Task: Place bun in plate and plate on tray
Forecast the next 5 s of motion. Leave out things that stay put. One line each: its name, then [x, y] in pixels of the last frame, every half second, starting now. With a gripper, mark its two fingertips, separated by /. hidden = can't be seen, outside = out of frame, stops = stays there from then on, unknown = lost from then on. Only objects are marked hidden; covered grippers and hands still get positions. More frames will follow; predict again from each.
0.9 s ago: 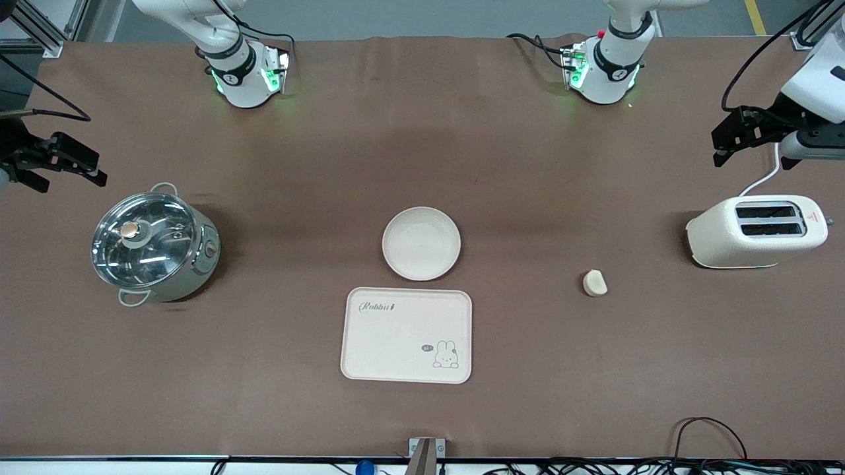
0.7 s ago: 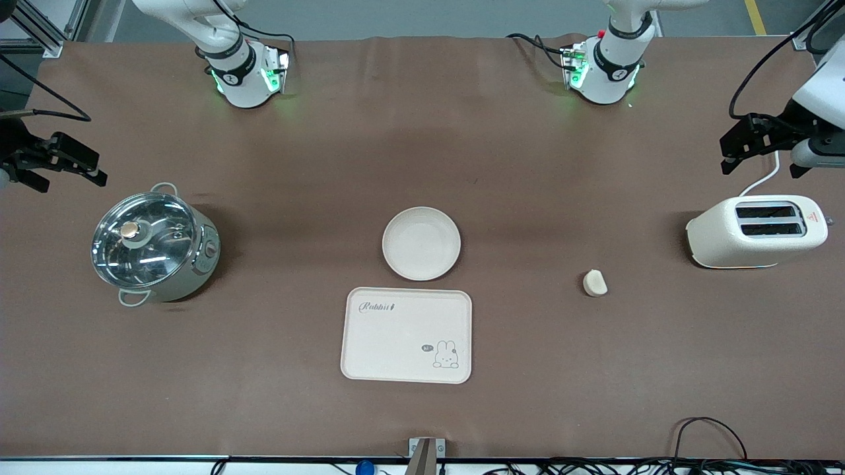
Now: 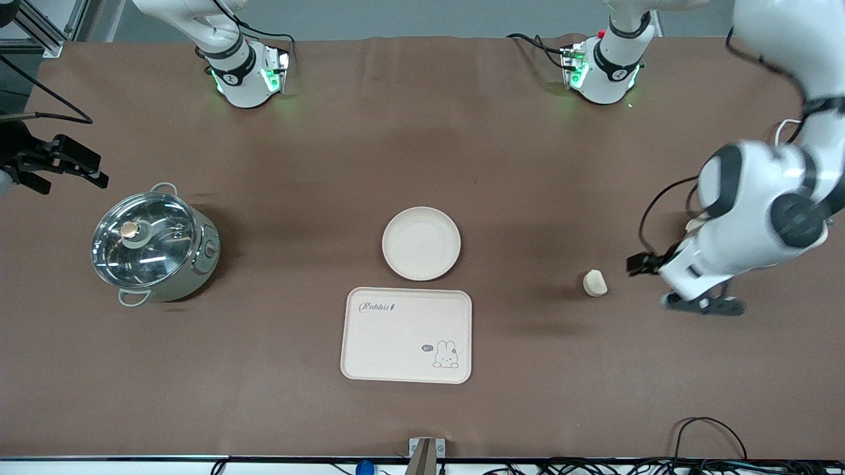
small white bun: [595, 282] [595, 282] [595, 282] [546, 277] hidden hidden hidden hidden hidden [438, 256] [441, 255]
robot's left gripper: [631, 273]/[674, 278] [585, 292]/[620, 291] [581, 288]/[602, 287] [563, 286]/[567, 286] [446, 245]/[450, 244] [415, 246]/[433, 243] [430, 254]/[465, 247] [559, 267]/[607, 266] [691, 220]/[747, 222] [708, 182]/[769, 182] [698, 174]/[757, 176]
robot's right gripper: [52, 190]/[105, 184] [83, 211]/[132, 204] [139, 231]/[185, 220] [180, 242]/[222, 229] [234, 245]/[270, 231] [267, 251]/[302, 237] [313, 252]/[344, 238] [345, 246]/[371, 233] [373, 250]/[395, 240] [379, 254]/[397, 246] [387, 252]/[391, 250]

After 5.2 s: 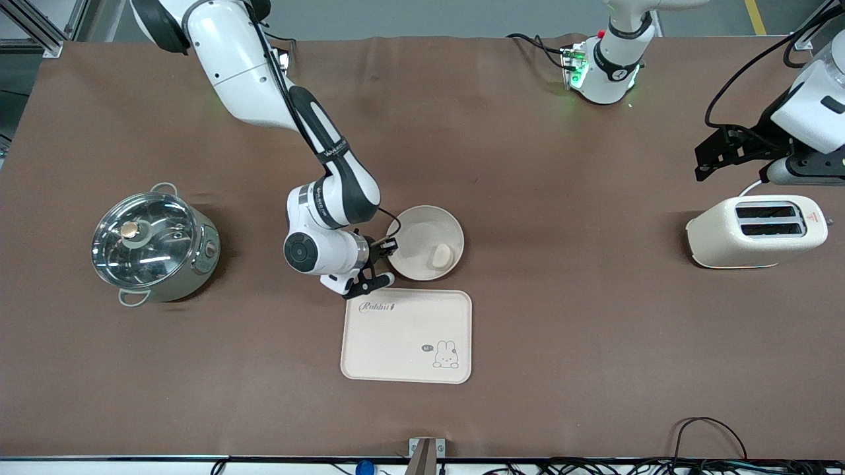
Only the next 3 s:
small white bun: [442, 255] [447, 281] [432, 328] [419, 353] stops
round cream plate: [425, 243] [432, 263] [421, 307] [409, 332] stops
robot's left gripper: [700, 176]/[759, 178] [703, 177]/[762, 179] [707, 178]/[766, 180] [713, 182]/[771, 183] [725, 184]/[783, 185] stops
robot's right gripper: [389, 252]/[390, 251] [391, 264]/[393, 264] [375, 307]/[376, 307] [370, 325]/[371, 326] [365, 325]/[370, 326] [323, 325]/[355, 325] [194, 295]/[243, 290]

